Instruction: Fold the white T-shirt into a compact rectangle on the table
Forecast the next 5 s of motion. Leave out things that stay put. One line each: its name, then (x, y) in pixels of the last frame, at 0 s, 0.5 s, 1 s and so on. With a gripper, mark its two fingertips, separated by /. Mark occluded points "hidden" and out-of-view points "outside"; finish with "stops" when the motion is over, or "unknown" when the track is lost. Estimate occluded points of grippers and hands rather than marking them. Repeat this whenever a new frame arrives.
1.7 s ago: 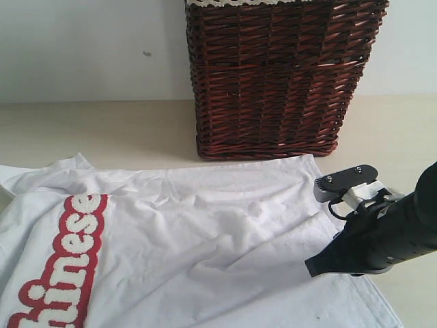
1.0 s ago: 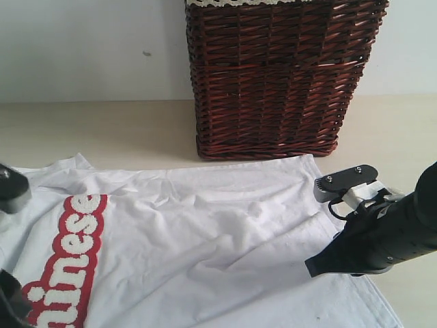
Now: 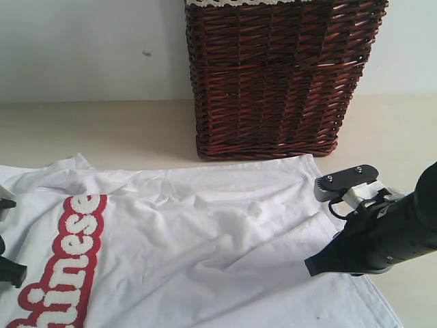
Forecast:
white T-shirt with red lettering: (179, 257) (179, 257) (179, 257) (169, 253) (152, 245) (137, 239) (135, 244) (137, 247) (143, 250) (146, 250) (153, 250)
robot's left gripper: outside outside outside (18, 273)/(19, 273) (6, 237)/(7, 237) (6, 213)/(7, 213) (13, 203)/(14, 203) (64, 178)/(64, 178) (64, 177)/(64, 177) (1, 224)/(1, 224) outside
robot's right gripper: (329, 261)/(333, 260) (329, 261)/(333, 260) (329, 246)/(333, 245) (332, 232)/(336, 231) (332, 233)/(336, 231) (332, 241)/(336, 240) (286, 282)/(290, 279) outside outside (283, 210)/(283, 210) (302, 235)/(302, 235)

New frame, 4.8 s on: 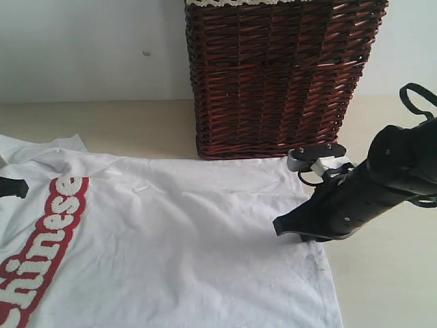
white T-shirt with red lettering: (147, 250) (160, 251) (173, 252) (186, 253) (195, 253) stops
robot's left gripper: outside outside outside outside outside/(12, 201) (9, 206)/(10, 244) (2, 198)/outside (73, 113)/(76, 116) (93, 147)/(94, 147) (91, 141)/(91, 141) (82, 152)/(100, 161)
robot's right gripper: (302, 235)/(302, 235) (283, 237)/(283, 236) (289, 259)/(290, 258) (337, 246)/(337, 246) (348, 238)/(349, 238) (334, 213)/(340, 212) (334, 213)/(339, 211) (333, 213)/(338, 211) (333, 214)/(338, 212) stops

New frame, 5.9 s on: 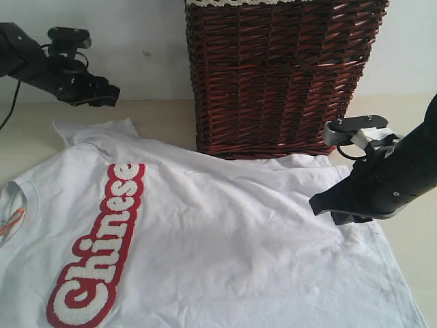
robot's left gripper: (95, 98)/(117, 102) (121, 129)/(121, 129) (142, 143)/(142, 143) (110, 128)/(110, 128) (61, 134)/(88, 136) (83, 132)/(83, 132) (84, 78)/(84, 78) (87, 61)/(88, 61) (83, 43)/(98, 52) (77, 126)/(78, 126) (66, 192)/(67, 192)

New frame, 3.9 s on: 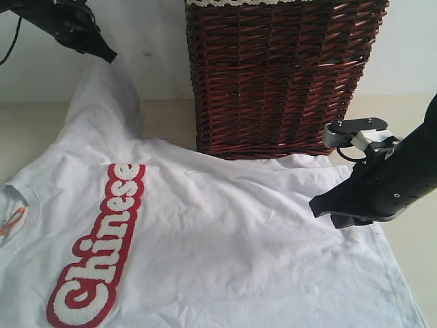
robot's left gripper: (96, 43)/(101, 46) (72, 95)/(77, 98) (75, 183)/(75, 183) (29, 184)/(29, 184) outside outside (12, 195)/outside (11, 224)/outside (5, 207)/outside (4, 221)/outside (4, 222)/outside

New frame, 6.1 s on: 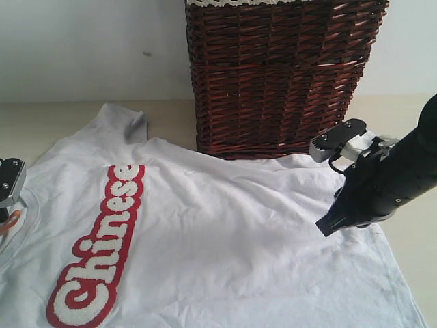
robot's right gripper: (332, 220)/(335, 218) (337, 219)/(361, 175) (350, 222)/(363, 171) (395, 230)/(381, 174) (389, 267)/(363, 213) (387, 260)/(362, 209) (384, 258)/(360, 209) (382, 260)/(358, 212) (383, 260)/(360, 212) (373, 235)/(372, 233) (368, 227)/(367, 225)

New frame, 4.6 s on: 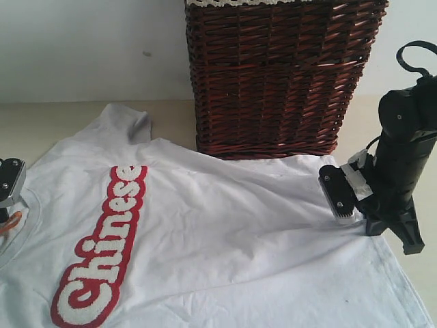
white T-shirt with red lettering: (193, 243) (193, 241) (193, 241) (193, 241) (193, 241) (192, 240) (191, 238) (184, 228) (165, 180) (180, 106) (181, 92)
robot's left gripper: (4, 222)/outside (4, 222)/outside (4, 222)/outside (4, 222)/outside (4, 222)/outside (4, 222)/outside outside outside outside outside outside
robot's right gripper: (372, 233)/(371, 231) (366, 225)/(365, 223) (364, 224)/(364, 222) (364, 224)/(363, 222) (364, 224)/(363, 222) (363, 222)/(362, 220) (362, 222)/(361, 220) (368, 208)/(367, 206) (401, 132)/(401, 129) outside outside

